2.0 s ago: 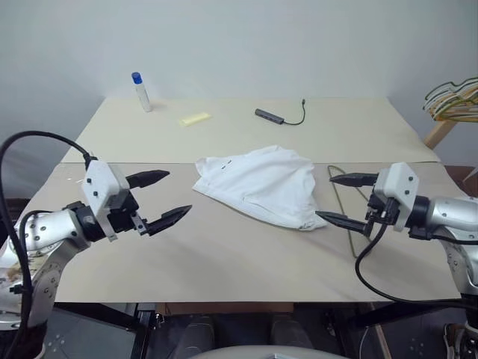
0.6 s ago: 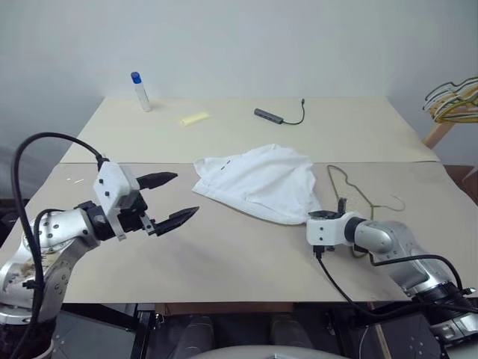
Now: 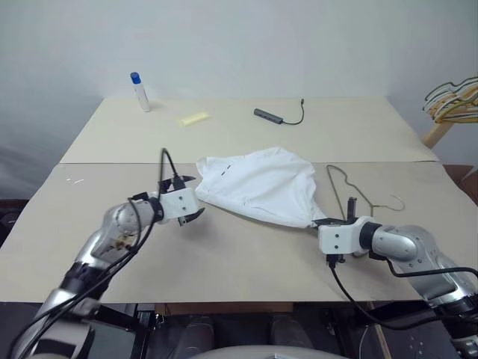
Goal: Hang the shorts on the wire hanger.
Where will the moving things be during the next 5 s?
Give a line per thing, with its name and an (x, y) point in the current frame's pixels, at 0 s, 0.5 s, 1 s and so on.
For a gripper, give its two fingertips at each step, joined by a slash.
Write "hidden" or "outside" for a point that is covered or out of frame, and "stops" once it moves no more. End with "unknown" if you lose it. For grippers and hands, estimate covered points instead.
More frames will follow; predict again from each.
white shorts: (261, 186) (258, 187) (251, 188) (253, 188) (254, 189) (248, 194) (243, 168) (237, 80) (232, 101) (225, 180) (229, 206)
olive green wire hanger: (357, 209) (341, 202) (333, 199) (338, 201) (339, 201) (331, 199) (332, 198) (336, 196) (325, 193) (315, 193) (327, 196)
left gripper: (196, 178)/(205, 208) (205, 188)/(210, 202) (195, 201)/(195, 208) (201, 192)/(201, 214) (208, 189)/(210, 207) (192, 214)/(192, 217) (176, 236)/(176, 239) outside outside (179, 212)/(179, 216) (181, 274)/(180, 282)
right gripper: (312, 221)/(312, 224) (310, 218)/(310, 222) (308, 211)/(308, 217) (307, 209)/(308, 215) (307, 210)/(307, 215) (311, 218)/(311, 223) (316, 230)/(316, 235) outside (318, 66)/(321, 68) (289, 184)/(291, 188) (293, 221)/(295, 225)

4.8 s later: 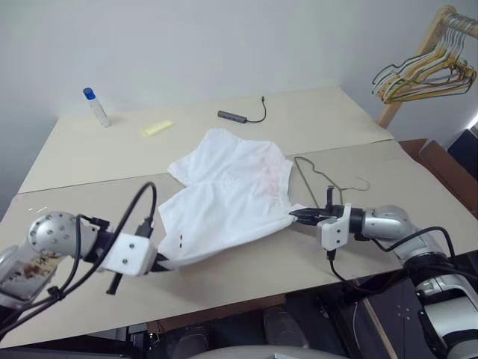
white shorts: (228, 196) (230, 221) (229, 225) (228, 229) (226, 232) (225, 232) (216, 234) (207, 236) (199, 238) (194, 240) (190, 242)
olive green wire hanger: (326, 195) (329, 197) (333, 199) (336, 200) (337, 200) (335, 200) (318, 168) (301, 137) (283, 132) (268, 129) (256, 137)
left gripper: (175, 264)/(174, 268) (190, 290)/(188, 301) (195, 242)/(199, 263) (200, 194)/(211, 225) (208, 158)/(222, 195) (207, 161)/(221, 197) (219, 139)/(230, 173) (231, 118)/(238, 148) (226, 141)/(234, 161) (222, 152)/(226, 163) (215, 166)/(216, 170)
right gripper: (289, 213)/(291, 217) (298, 233)/(300, 238) (316, 229)/(316, 235) (335, 225)/(332, 231) (349, 220)/(340, 230) (352, 224)/(353, 233) (349, 184)/(348, 190) (346, 144)/(344, 148) (335, 135)/(330, 150) (328, 131)/(319, 160) (323, 128)/(306, 168)

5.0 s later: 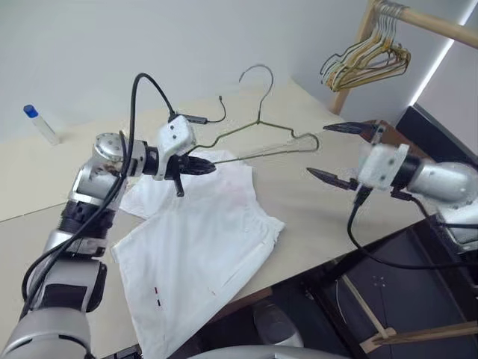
white shorts: (190, 242) (214, 234) (217, 233) (218, 233) (219, 232) (221, 232) (223, 231) (227, 231) (229, 230) (230, 230) (235, 229)
olive green wire hanger: (256, 137) (260, 152) (261, 155) (280, 158) (299, 168) (319, 184) (339, 200) (350, 203) (341, 205) (325, 197) (318, 185)
left gripper: (215, 166)/(216, 170) (214, 176)/(215, 179) (217, 177)/(217, 181) (211, 160)/(214, 181) (207, 155)/(213, 185) (206, 159)/(212, 192) (204, 164)/(212, 198) (203, 167)/(211, 203) (201, 168)/(210, 204) (197, 169)/(207, 205) (193, 170)/(204, 206)
right gripper: (323, 128)/(306, 168) (309, 155)/(303, 188) (297, 168)/(294, 183) (310, 182)/(308, 190) (321, 200)/(320, 204) (330, 220)/(329, 223) (338, 240)/(338, 243) (345, 244)/(345, 247) (341, 247)/(341, 250) (328, 238)/(328, 241) (322, 223)/(322, 226)

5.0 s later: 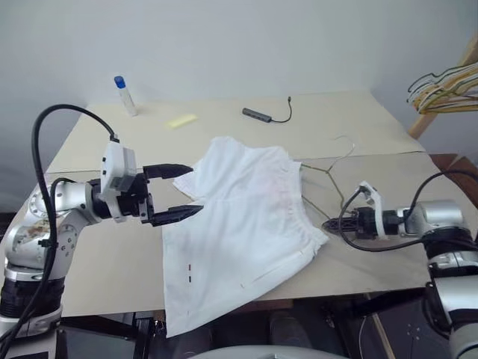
white shorts: (235, 229) (238, 221) (220, 236) (215, 239) (215, 239) (214, 239) (214, 239) (227, 240) (239, 240) (249, 233) (252, 223)
olive green wire hanger: (318, 185) (300, 150) (258, 170) (255, 164) (253, 157) (251, 151) (249, 147) (242, 165) (240, 179) (245, 178) (249, 170)
left gripper: (193, 170)/(204, 206) (193, 138)/(205, 174) (214, 141)/(212, 181) (214, 171)/(215, 185) (211, 172)/(212, 182) (209, 172)/(209, 179) (206, 173)/(207, 177) (199, 186)/(199, 190) (194, 193)/(195, 197) (200, 192)/(201, 196) (206, 186)/(207, 190)
right gripper: (322, 223)/(322, 226) (325, 183)/(324, 186) (304, 188)/(302, 191) (300, 189)/(298, 193) (300, 194)/(293, 202) (301, 199)/(287, 211) (288, 206)/(274, 217) (299, 199)/(295, 205) (311, 195)/(312, 198) (307, 192)/(305, 195) (297, 194)/(291, 201)

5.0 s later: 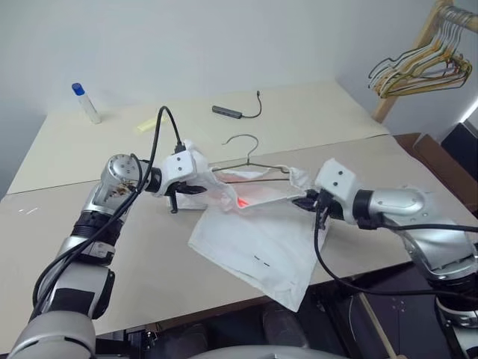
white shorts: (252, 223) (255, 216) (260, 218) (263, 220) (268, 223) (294, 224) (367, 199) (421, 186) (436, 196) (433, 212) (429, 223)
olive green wire hanger: (249, 170) (246, 162) (253, 164) (258, 165) (272, 165) (324, 161) (412, 142) (465, 131) hidden hidden hidden
left gripper: (206, 186)/(207, 190) (204, 183)/(205, 187) (211, 183)/(212, 187) (218, 182)/(219, 188) (212, 153)/(219, 171) (203, 97)/(220, 129) (225, 78)/(242, 107) (236, 65)/(254, 92) (233, 62)/(253, 91) (231, 65)/(251, 95) (218, 81)/(240, 110)
right gripper: (297, 194)/(291, 201) (326, 165)/(311, 194) (311, 165)/(300, 189) (299, 174)/(294, 188) (307, 195)/(305, 199) (330, 212)/(329, 215) outside outside outside (469, 177)/(471, 180) (456, 54)/(439, 108)

